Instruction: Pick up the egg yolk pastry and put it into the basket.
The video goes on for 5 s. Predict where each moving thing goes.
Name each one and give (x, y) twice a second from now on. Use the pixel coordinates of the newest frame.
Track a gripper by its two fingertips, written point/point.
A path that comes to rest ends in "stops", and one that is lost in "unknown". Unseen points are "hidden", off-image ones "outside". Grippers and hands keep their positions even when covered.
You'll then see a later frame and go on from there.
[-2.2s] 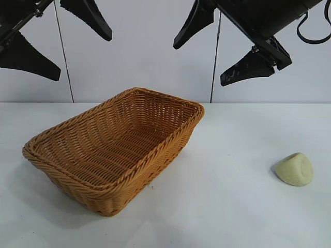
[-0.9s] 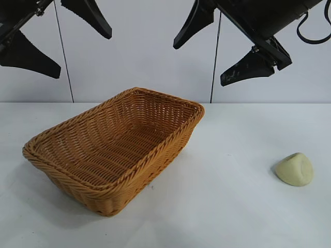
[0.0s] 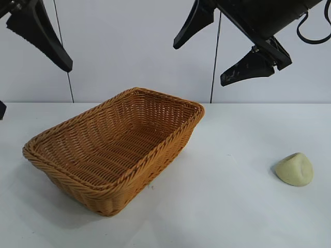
brown wicker basket: (114, 150) (114, 150) (114, 150) (114, 149) (117, 146) (120, 142) (134, 130) (154, 132) (158, 138) (158, 150) (157, 160)
left gripper: (70, 70)/(3, 116) (80, 108)/(11, 158) (82, 140)/(23, 190) (86, 163)/(36, 209) (74, 159)/(42, 192) (61, 155)/(48, 175) (67, 139)/(56, 145) (79, 126)/(65, 124) (85, 130)/(71, 129) (94, 142)/(66, 144) (103, 152)/(59, 158)

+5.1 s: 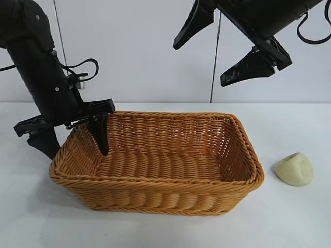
left gripper: (105, 154)/(57, 161) (89, 119)/(37, 128) (67, 85)/(11, 87) outside outside outside outside outside outside outside outside
right gripper: (175, 48)/(222, 84) (175, 48)/(222, 84) (175, 48)/(222, 84) (175, 48)/(222, 84) (175, 49)/(222, 84) (175, 49)/(222, 84) (175, 49)/(222, 85) (181, 58)/(229, 90) (231, 77)/(284, 97) (273, 113)/(328, 128) (267, 154)/(321, 168)

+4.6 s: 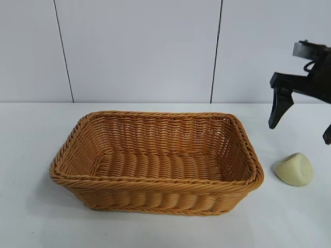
pale yellow egg yolk pastry: (295, 170) (295, 170) (295, 167) (302, 101) (247, 64) (175, 65) (153, 131) (153, 160) (153, 164) stops
right gripper: (271, 128)/(326, 143) (266, 164)/(319, 178) (284, 167)/(307, 166) (289, 102)/(314, 100) (234, 65)/(260, 59) (162, 66)/(188, 60) (142, 133)/(165, 127) (127, 142)/(173, 141) (148, 103)/(198, 99) (218, 87)/(268, 87) (278, 82)/(328, 86)

